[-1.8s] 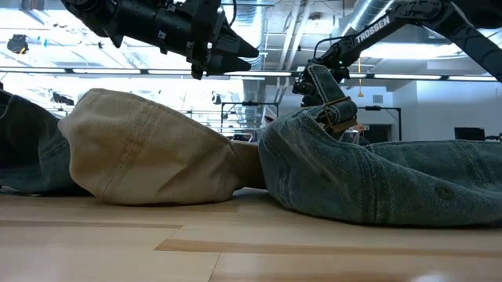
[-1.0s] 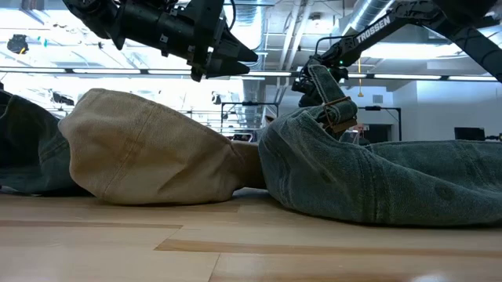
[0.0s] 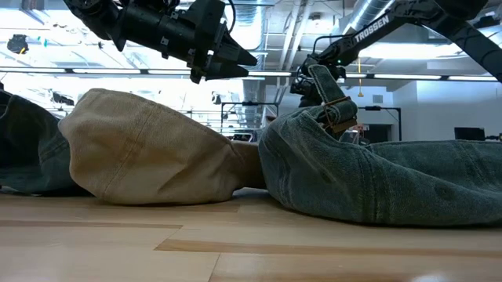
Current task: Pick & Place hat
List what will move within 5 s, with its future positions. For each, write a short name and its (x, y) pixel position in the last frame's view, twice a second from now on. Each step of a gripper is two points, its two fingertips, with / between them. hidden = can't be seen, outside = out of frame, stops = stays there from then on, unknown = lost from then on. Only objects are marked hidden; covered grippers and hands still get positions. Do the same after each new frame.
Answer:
robot's left gripper: (249, 74)/(256, 64) (249, 74)/(256, 64) (249, 74)/(256, 64) (249, 74)/(256, 64) (249, 74)/(256, 65) (247, 79)/(254, 69) (250, 67)/(254, 53) (250, 50)/(251, 31) (249, 39)/(247, 15) (212, 81)/(209, 58) (195, 94)/(192, 69)
robot's right gripper: (294, 127)/(295, 123) (296, 130)/(297, 126) (302, 133)/(303, 129) (299, 128)/(300, 127) (302, 117)/(303, 117) (311, 80)/(308, 95) (313, 30)/(305, 56) outside/(342, 25) (326, 33)/(315, 58) (330, 47)/(314, 76) (310, 83)/(301, 102)

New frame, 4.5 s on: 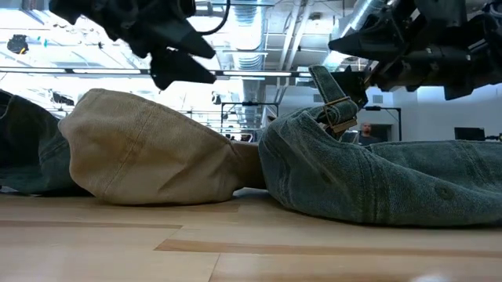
tan baseball cap: (177, 149) (177, 149) (177, 149) (183, 145) (199, 134) (224, 116) (285, 71) (326, 34) (337, 19) (336, 8) (333, 4)
robot's left gripper: (212, 81)/(209, 58) (195, 94)/(192, 69) (203, 94)/(204, 74) (206, 91)/(208, 69) (205, 88)/(206, 66) (214, 82)/(214, 61) (212, 53)/(211, 30) stops
robot's right gripper: (330, 47)/(314, 76) (310, 83)/(301, 102) (265, 64)/(255, 77) (245, 116)/(224, 122) (237, 175)/(231, 176) (254, 109)/(253, 110) (308, 37)/(308, 38) (336, 15)/(336, 15) (347, 4)/(347, 4) outside outside

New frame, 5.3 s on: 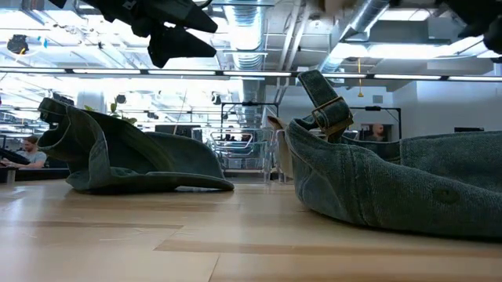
tan baseball cap: (331, 2) hidden (339, 17) (343, 45) (336, 52) (329, 53) (326, 52) (324, 53) (328, 58) stops
robot's left gripper: (214, 53)/(214, 32) (214, 53)/(214, 32) (214, 54)/(214, 33) outside outside outside (315, 12)/(315, 12) (336, 20)/(336, 20) outside outside (300, 19)/(302, 19)
robot's right gripper: outside outside outside (357, 34)/(357, 34) (355, 30)/(355, 30) (349, 37)/(349, 37) (348, 31)/(348, 31) (340, 41)/(339, 41) (348, 46)/(348, 46) (341, 51)/(341, 51) (340, 46)/(340, 46)

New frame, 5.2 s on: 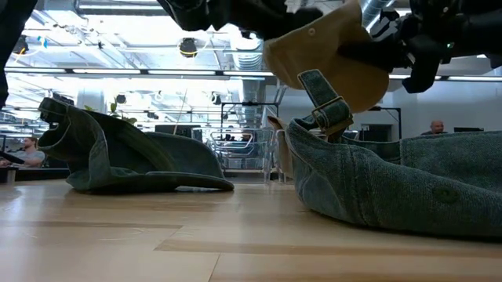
tan baseball cap: (329, 58) (334, 59) (340, 60) (344, 60) (344, 57) (337, 45) (331, 34) (325, 25) (321, 24) (318, 27) (317, 29)
robot's left gripper: (304, 38)/(305, 38) (283, 42)/(285, 43) outside outside (278, 12)/(280, 7) (270, 33)/(277, 22) (276, 25)/(281, 11) (276, 20)/(281, 5) (280, 23)/(285, 9) (286, 27)/(290, 13) (287, 22)/(289, 18)
robot's right gripper: (339, 50)/(339, 50) (339, 53)/(339, 53) (338, 59)/(338, 59) (344, 55)/(344, 55) (344, 53)/(344, 53) (339, 46)/(339, 46) (333, 32)/(333, 32) (326, 21)/(326, 21) (324, 17)/(324, 17) (322, 25)/(322, 25) (321, 25)/(322, 24)

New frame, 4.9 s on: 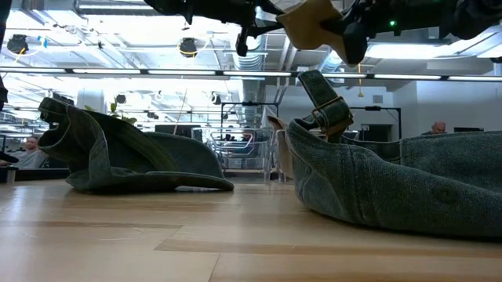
tan baseball cap: (318, 27) (312, 38) (306, 48) (292, 53) (272, 55) (274, 48) (285, 39) (280, 45) (275, 51) (272, 53) (269, 55)
robot's left gripper: (287, 24)/(289, 16) (287, 21)/(288, 19) (286, 23)/(287, 20) (271, 19)/(271, 16) (261, 20)/(262, 16) outside outside outside outside outside outside
robot's right gripper: (322, 25)/(322, 24) (320, 32)/(320, 31) (319, 46)/(321, 39) (319, 63)/(321, 51) (317, 44)/(321, 35) outside outside/(299, 3) (294, 5)/(291, 9) outside outside outside

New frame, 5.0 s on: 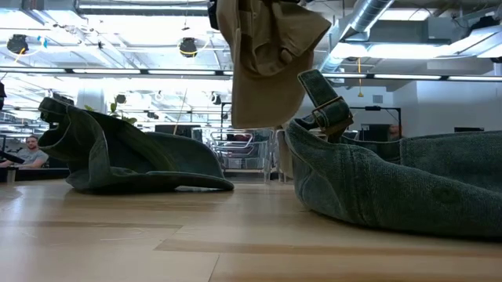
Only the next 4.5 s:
tan baseball cap: (269, 55) (279, 58) (295, 71) (305, 94) (302, 124) (302, 138) (304, 141) stops
robot's left gripper: outside (263, 4)/outside outside (199, 26)/(203, 21) (196, 50)/(199, 43) (197, 46)/(199, 38) stops
robot's right gripper: outside (262, 8)/(262, 8) (277, 19)/(277, 19) (295, 43)/(295, 43) (296, 89)/(296, 89) (292, 107)/(292, 107) (301, 111)/(302, 111) (303, 111)/(304, 111) (304, 111)/(307, 110) (304, 121)/(307, 120)

